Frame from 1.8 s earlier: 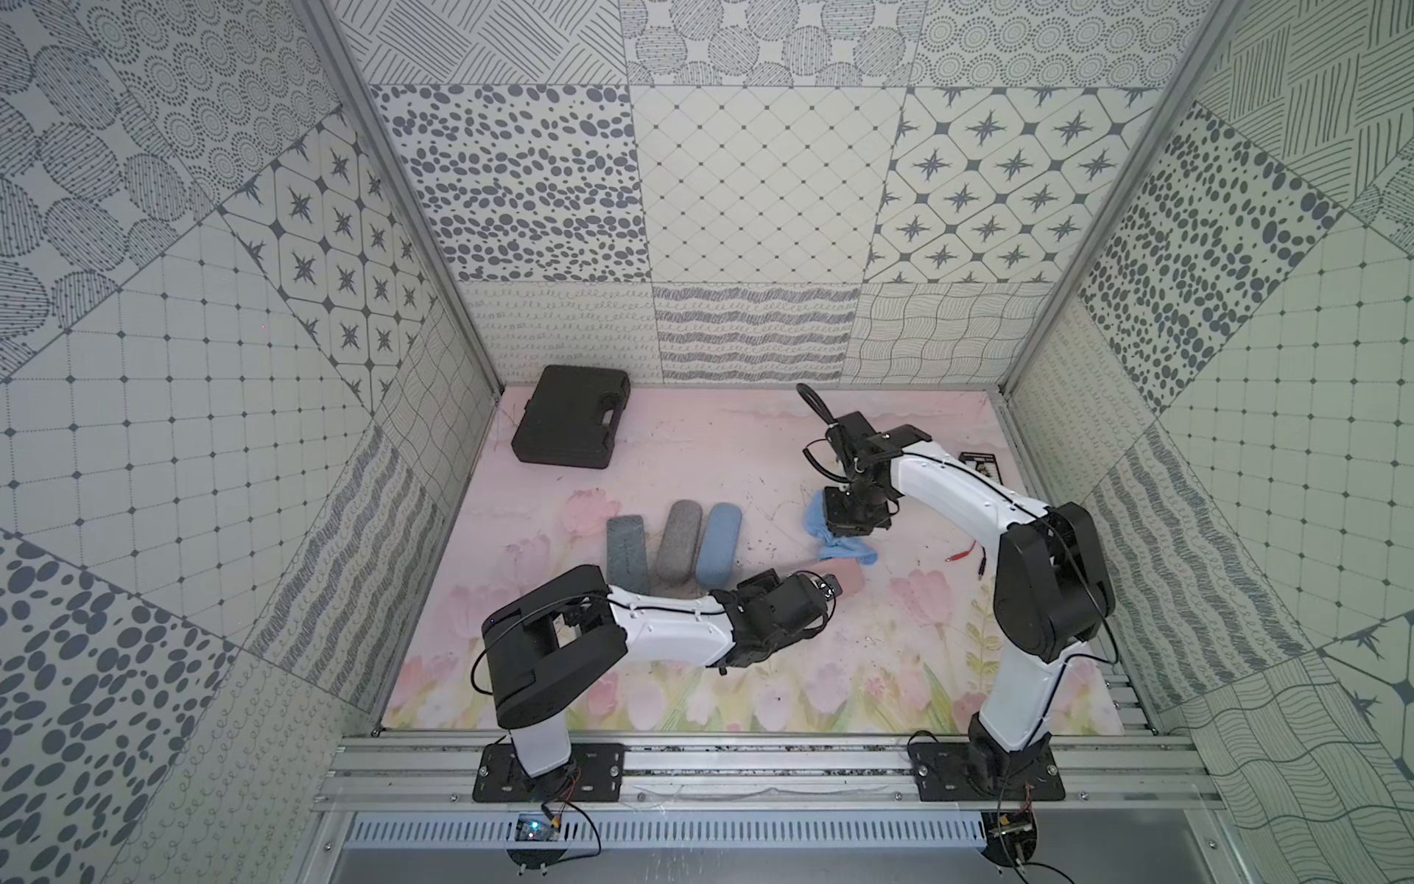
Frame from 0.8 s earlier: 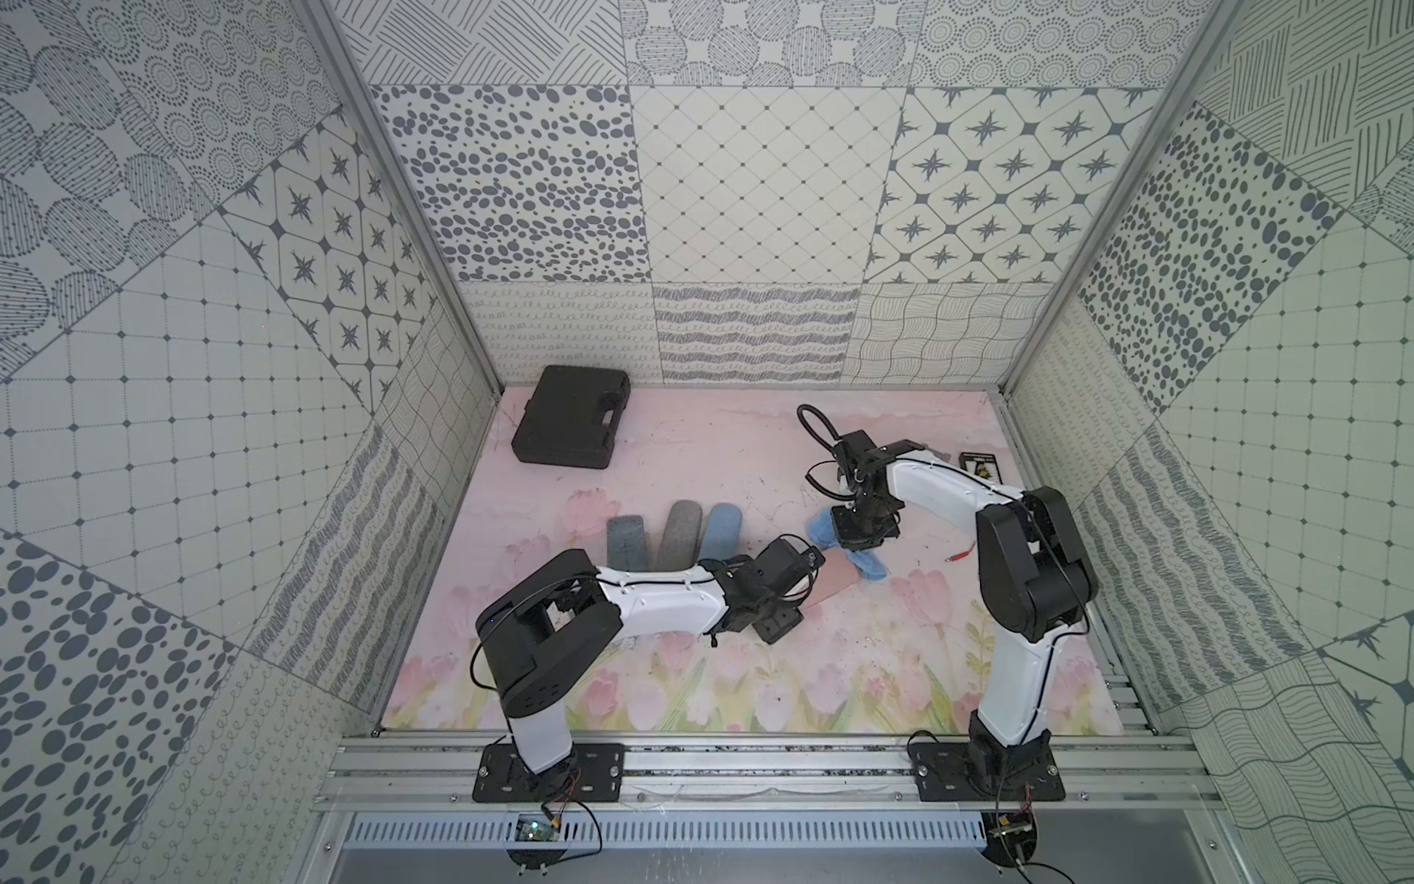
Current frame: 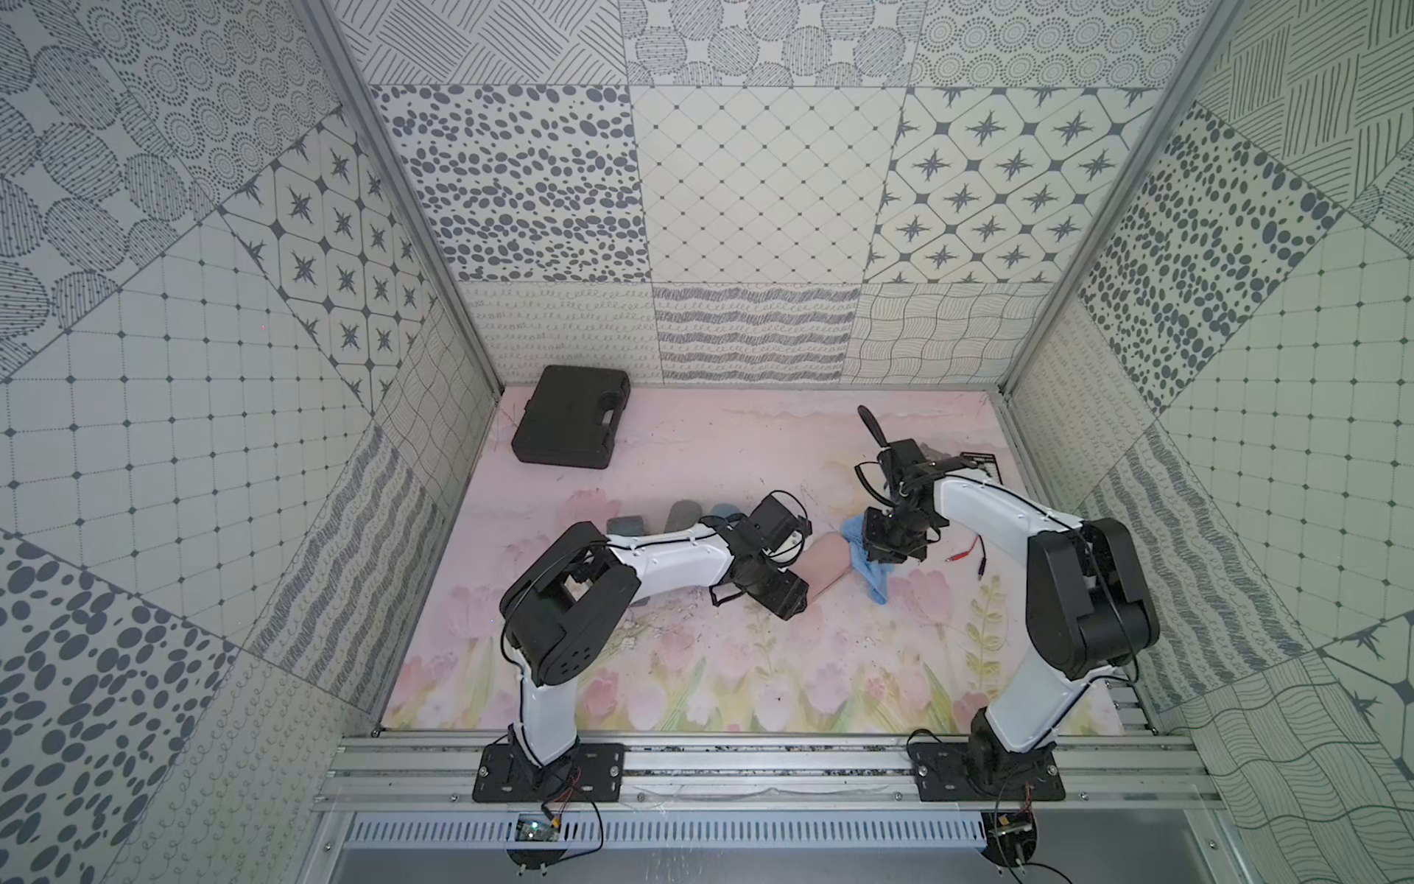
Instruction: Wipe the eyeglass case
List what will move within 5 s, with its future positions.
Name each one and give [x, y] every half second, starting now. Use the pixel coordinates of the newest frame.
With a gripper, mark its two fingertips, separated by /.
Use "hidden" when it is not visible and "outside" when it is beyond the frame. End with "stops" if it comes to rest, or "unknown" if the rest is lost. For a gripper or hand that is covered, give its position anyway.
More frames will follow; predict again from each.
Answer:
blue cloth: [868, 557] [822, 612] [847, 587] [873, 561] [868, 558] [835, 579] [840, 553] [840, 539] [829, 563] [851, 506] [841, 523]
robot's left gripper: [774, 589]/[804, 609] [771, 593]/[802, 608] [776, 611]/[807, 622] [778, 613]/[808, 619] [789, 617]/[812, 607] [793, 615]/[813, 597] [793, 616]/[811, 598] [789, 616]/[810, 599] [793, 606]/[814, 591] [776, 625]/[801, 616] [765, 616]/[797, 623]
robot's right gripper: [866, 558]/[871, 560] [809, 603]/[814, 605] [878, 527]/[883, 529] [836, 565]/[841, 567] [868, 555]/[872, 557] [805, 587]/[809, 589] [830, 547]/[833, 549] [851, 564]/[855, 567] [809, 567]/[812, 571] [840, 486]/[841, 490] [816, 552]/[820, 555]

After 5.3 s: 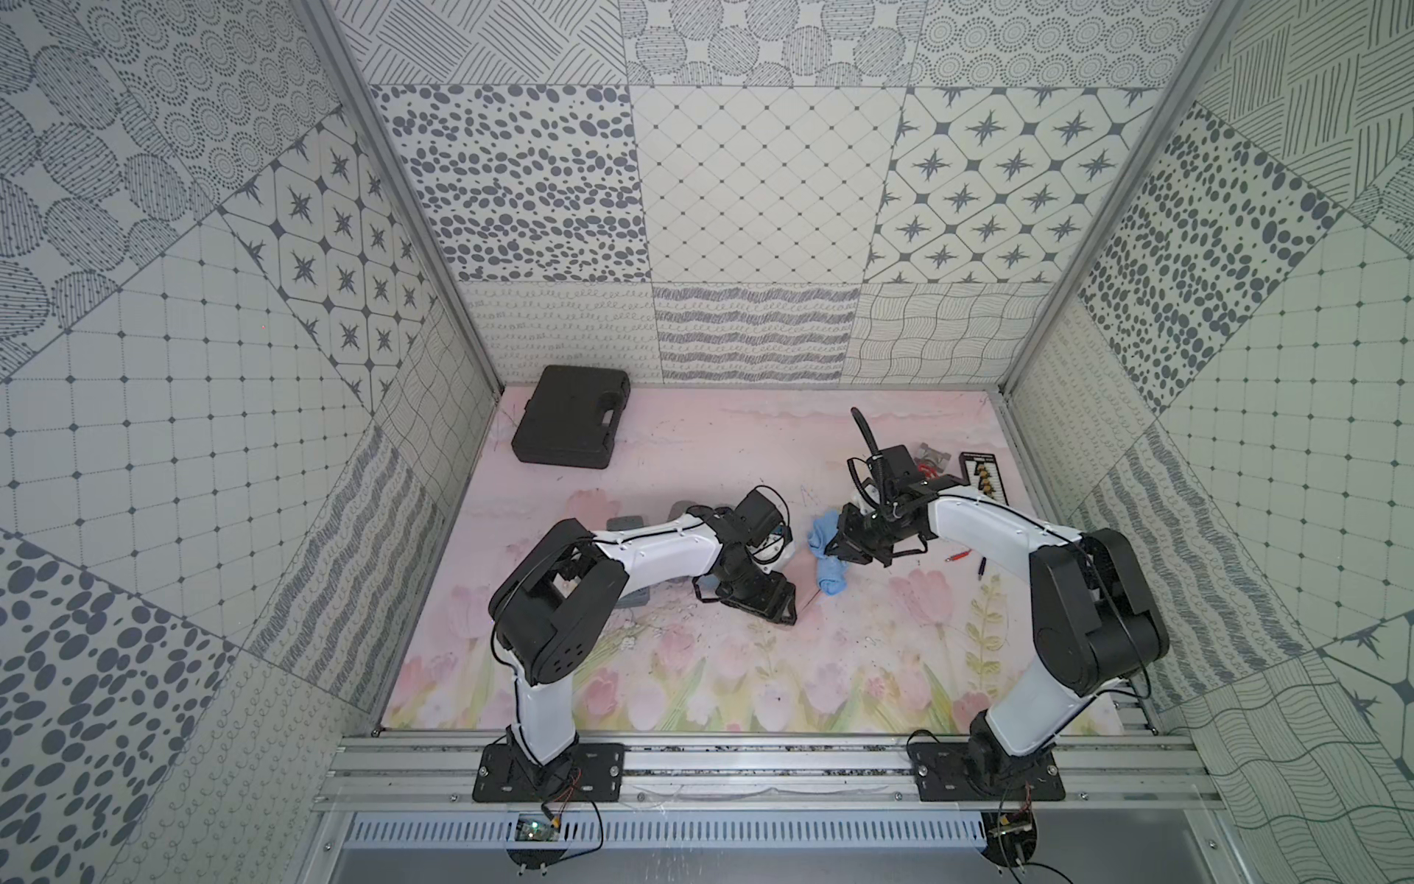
pink eyeglass case: [802, 575] [796, 579] [802, 582] [817, 574] [840, 558] [862, 551] [861, 555] [858, 564] [898, 561] [911, 556] [910, 555]
blue cloth: [828, 550] [816, 561] [797, 527] [827, 509] [891, 503] [904, 515] [877, 529] [822, 558] [855, 562] [853, 556] [835, 554]
robot's left gripper: [761, 610]/[793, 621] [751, 607]/[783, 622] [754, 603]/[785, 624] [758, 602]/[787, 626] [789, 584]/[824, 600] [819, 585]/[869, 597] [779, 551]/[833, 570] [682, 526]/[737, 532] [687, 534]/[720, 537] [708, 553]/[743, 558] [705, 559]/[746, 569]
robot's right gripper: [830, 553]/[834, 555] [816, 570]/[820, 573] [831, 511]/[836, 512] [824, 540]/[828, 543] [897, 497]/[901, 500] [910, 520]/[915, 523] [850, 530]/[855, 533] [812, 565]/[817, 566] [876, 569]/[882, 570] [850, 553]/[856, 553] [846, 557]/[851, 558]

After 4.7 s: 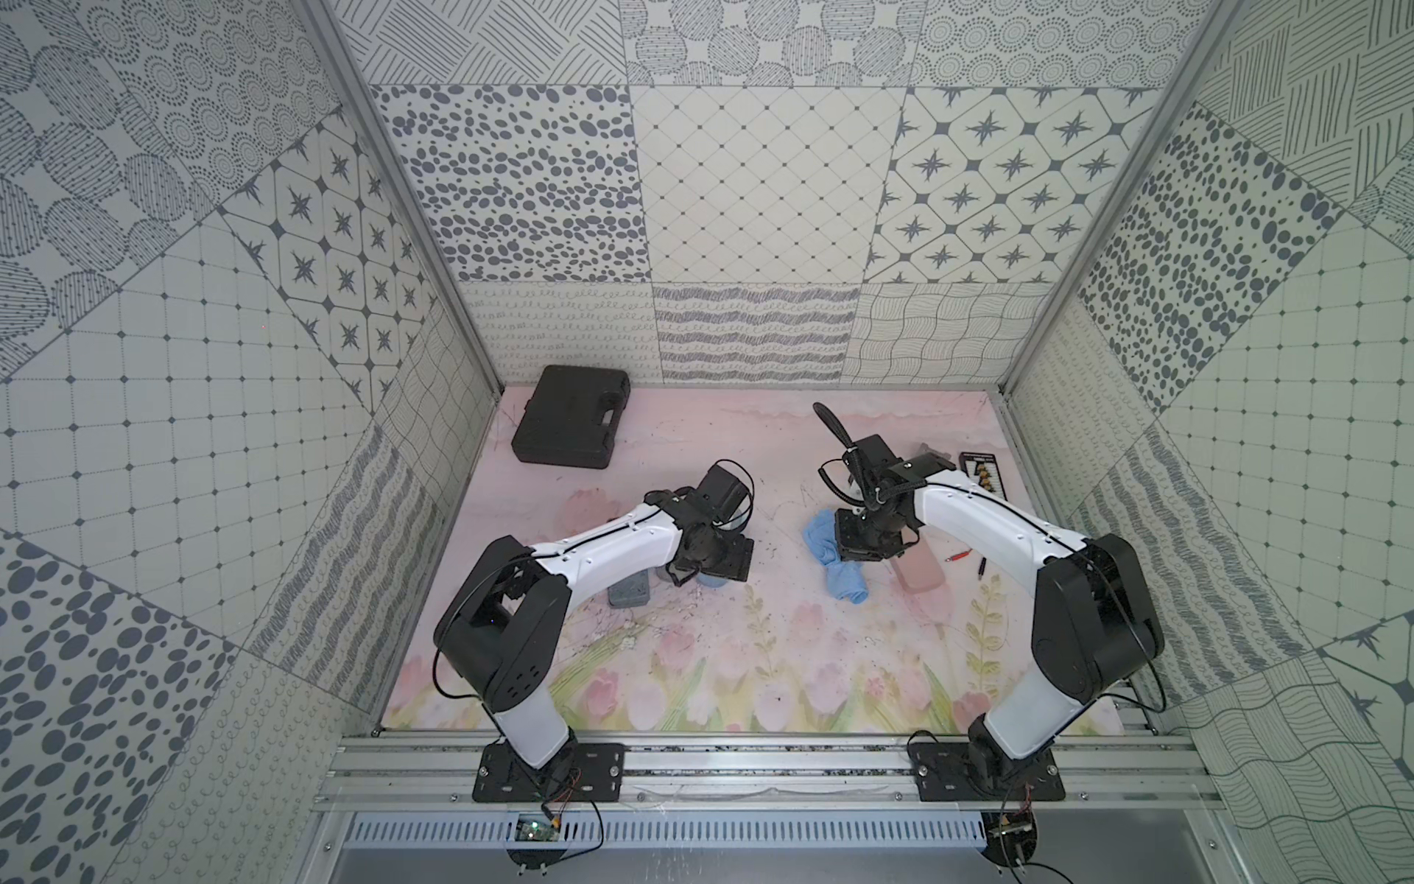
blue eyeglass case: [718, 544] [720, 544] [722, 544] [724, 544] [750, 576] [769, 597] stops
blue cloth: [835, 552] [835, 556] [835, 559] [837, 569] [853, 564] [855, 565] [842, 566] [828, 566] [826, 566] [805, 574] [801, 569]
robot's left gripper: [707, 561]/[747, 568] [701, 556]/[742, 568] [701, 553]/[741, 565] [705, 555]/[736, 566] [732, 581]/[761, 601] [742, 605]/[768, 630] [726, 611]/[759, 643] [722, 622]/[750, 650] [730, 619]/[752, 643] stops
robot's right gripper: [843, 557]/[848, 557] [846, 559]/[851, 559] [841, 561]/[846, 562] [844, 573]/[849, 573] [863, 563]/[868, 564] [863, 568]/[868, 569] [860, 569]/[865, 570] [831, 569]/[836, 570] [784, 599]/[789, 601] [828, 564]/[833, 565] [792, 586]/[796, 588]

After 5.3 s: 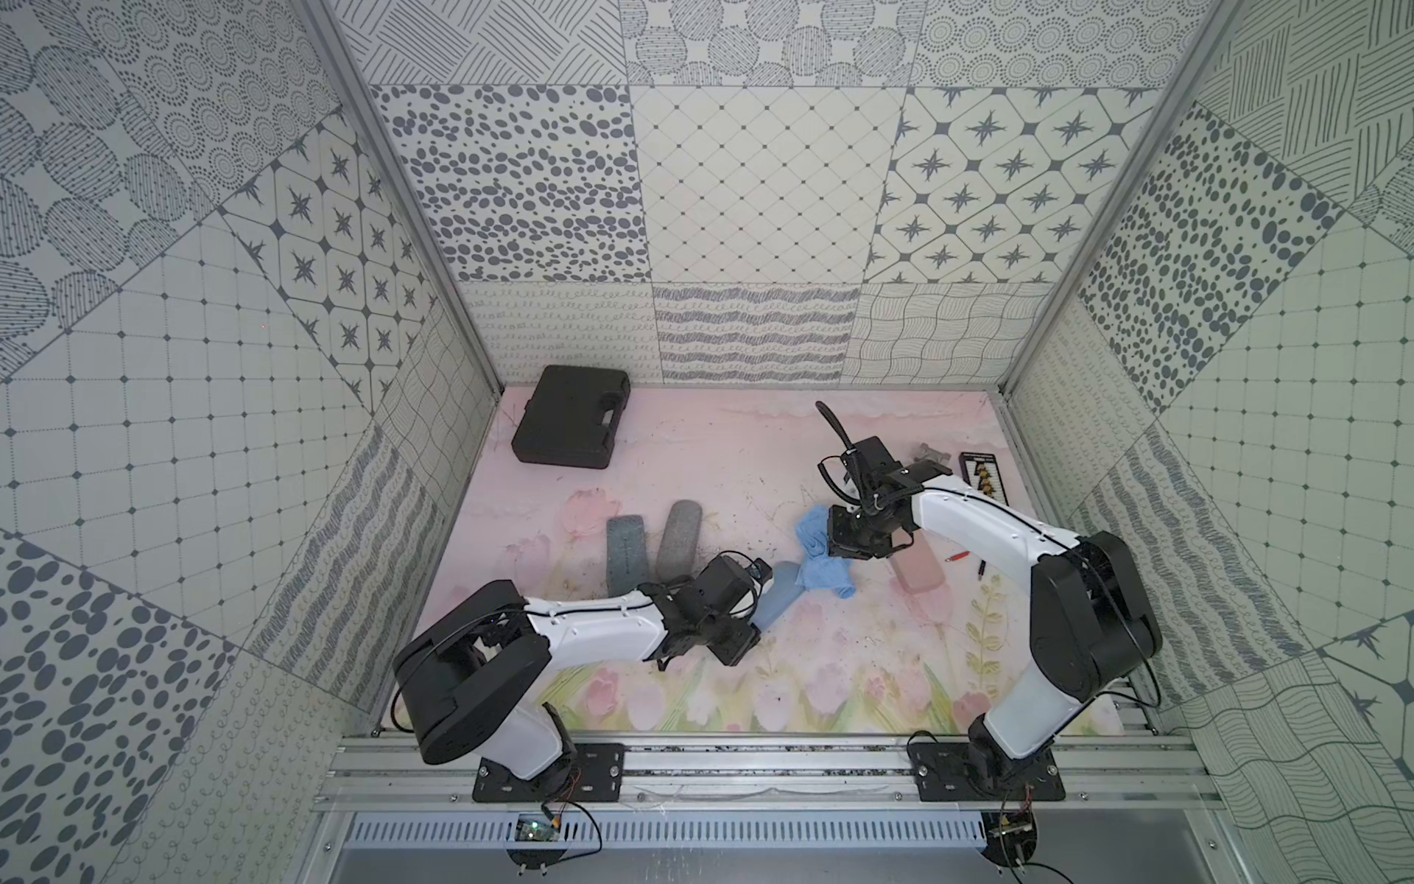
blue cloth: [824, 550] [787, 583] [815, 548] [803, 571] [800, 562] [826, 559] [780, 579] [798, 548] [813, 552] [769, 568] [793, 537]
robot's right gripper: [829, 553]/[834, 554] [792, 583]/[797, 585] [808, 553]/[813, 554] [840, 565]/[845, 567] [787, 576]/[792, 576] [836, 551]/[841, 552] [789, 584]/[793, 586] [803, 555]/[808, 556] [820, 556]/[825, 557] [765, 592]/[769, 593] [783, 534]/[788, 534]

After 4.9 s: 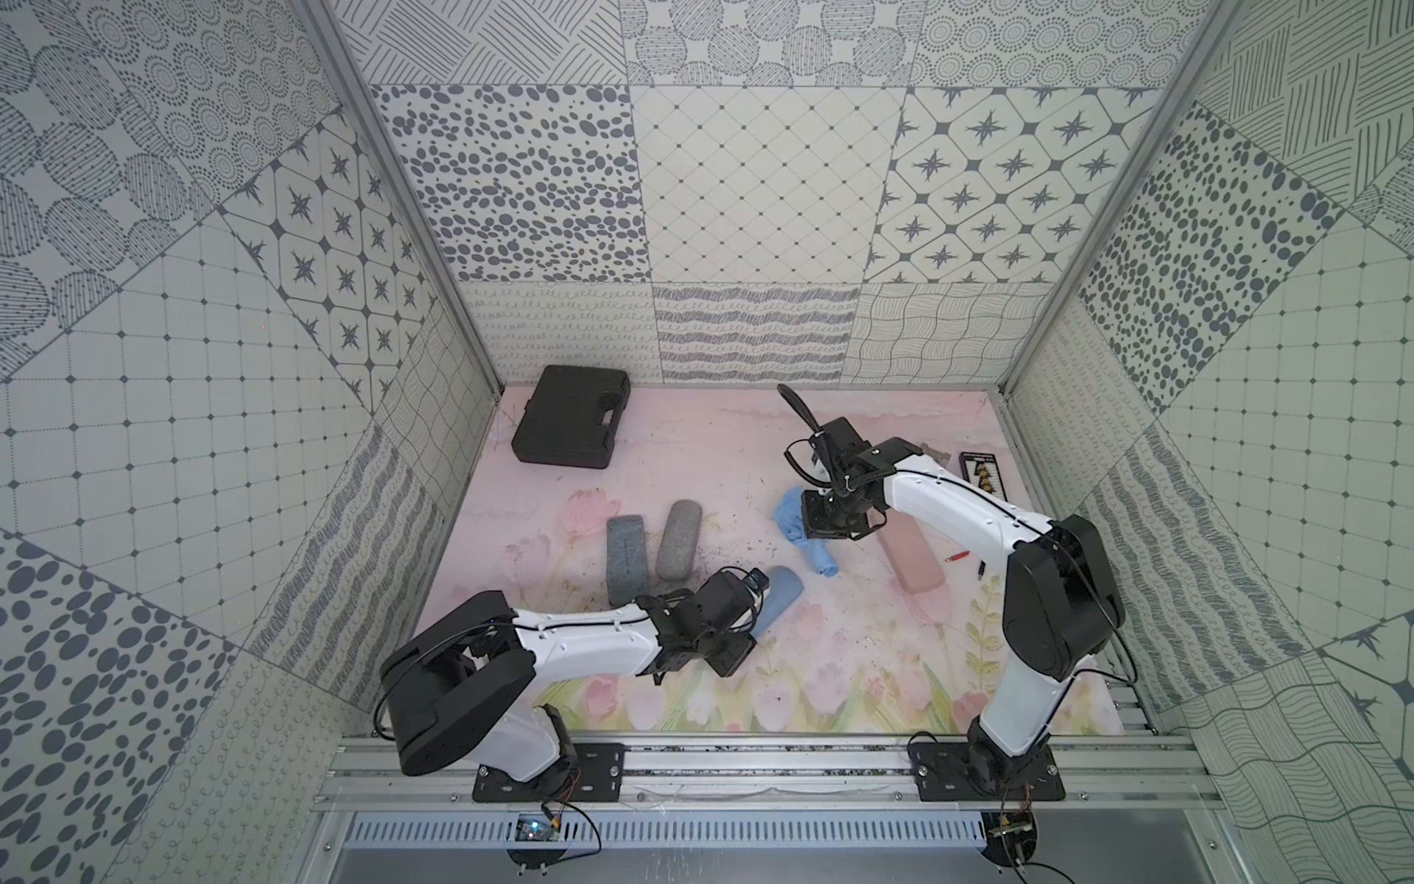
blue cloth: [804, 530] [749, 564] [758, 541] [815, 559] [791, 559] [822, 590] [804, 579] [789, 603] [811, 594] [808, 584] [798, 555]
robot's right gripper: [807, 535]/[812, 535] [763, 579]/[768, 580] [767, 547]/[772, 547] [823, 562]/[828, 562] [799, 568]/[804, 566] [829, 594]/[834, 595] [794, 586]/[799, 587] [765, 604]/[769, 607] [848, 563]/[853, 564] [783, 631]/[788, 631] [796, 557]/[800, 559]

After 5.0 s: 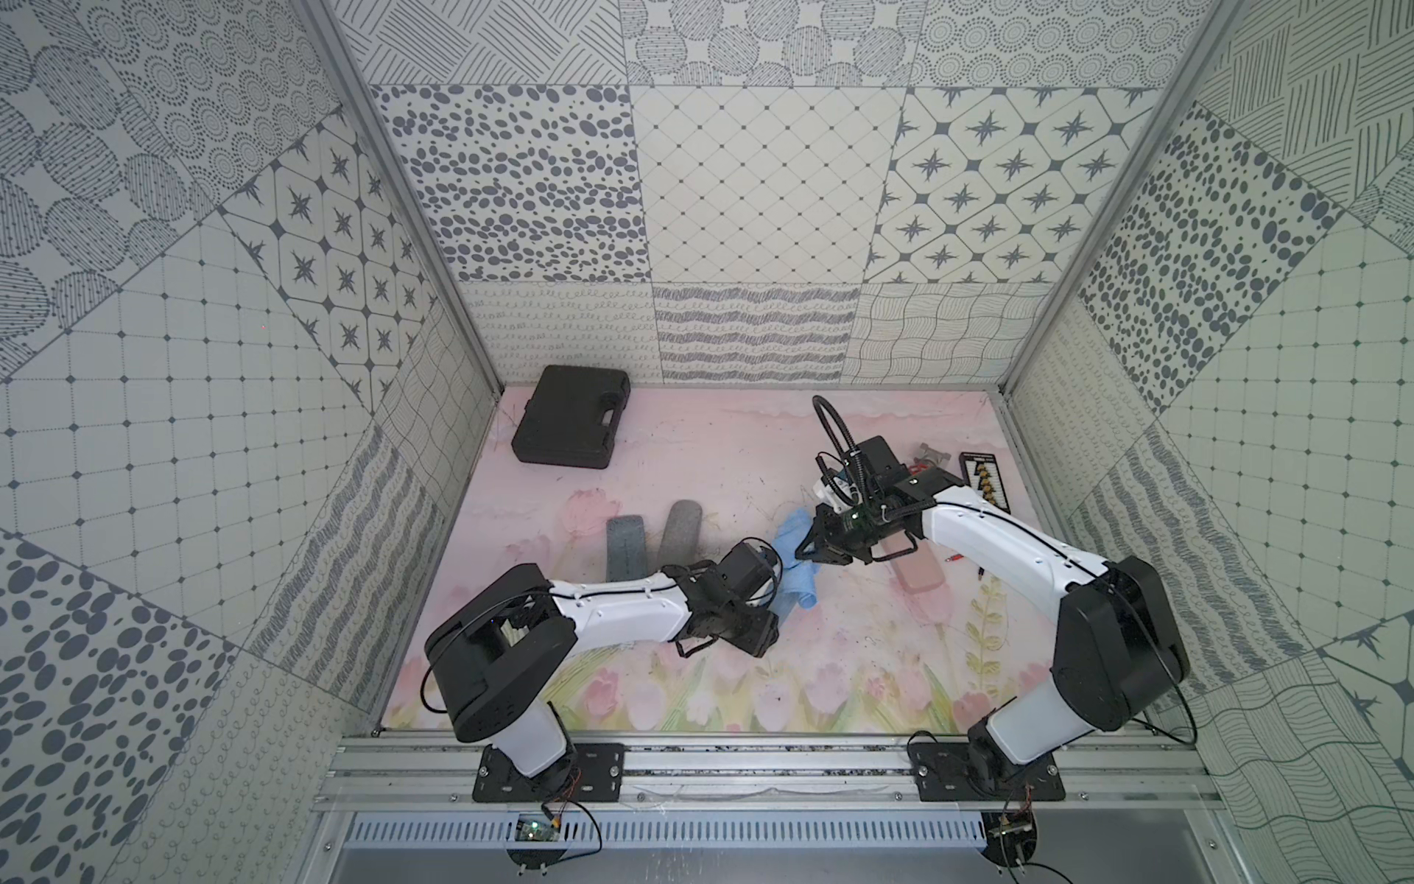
blue cloth: [798, 555] [840, 548] [806, 561] [820, 534] [828, 552] [797, 578] [780, 593] [799, 575] [826, 568] stops
robot's left gripper: [747, 623]/[775, 638] [743, 623]/[777, 640] [759, 635]/[803, 653] [775, 621]/[817, 650] [742, 590]/[778, 630] [737, 602]/[762, 632] [740, 614]/[759, 637] [737, 626]/[760, 649] stops
robot's right gripper: [796, 557]/[800, 558] [843, 548]/[849, 548] [806, 561]/[811, 561] [807, 530]/[812, 530] [830, 554]/[835, 555] [791, 577]/[796, 578] [821, 563]/[826, 564] [829, 573]/[834, 574] [797, 606]/[801, 608] [801, 588]/[806, 588] [846, 559]/[851, 560]

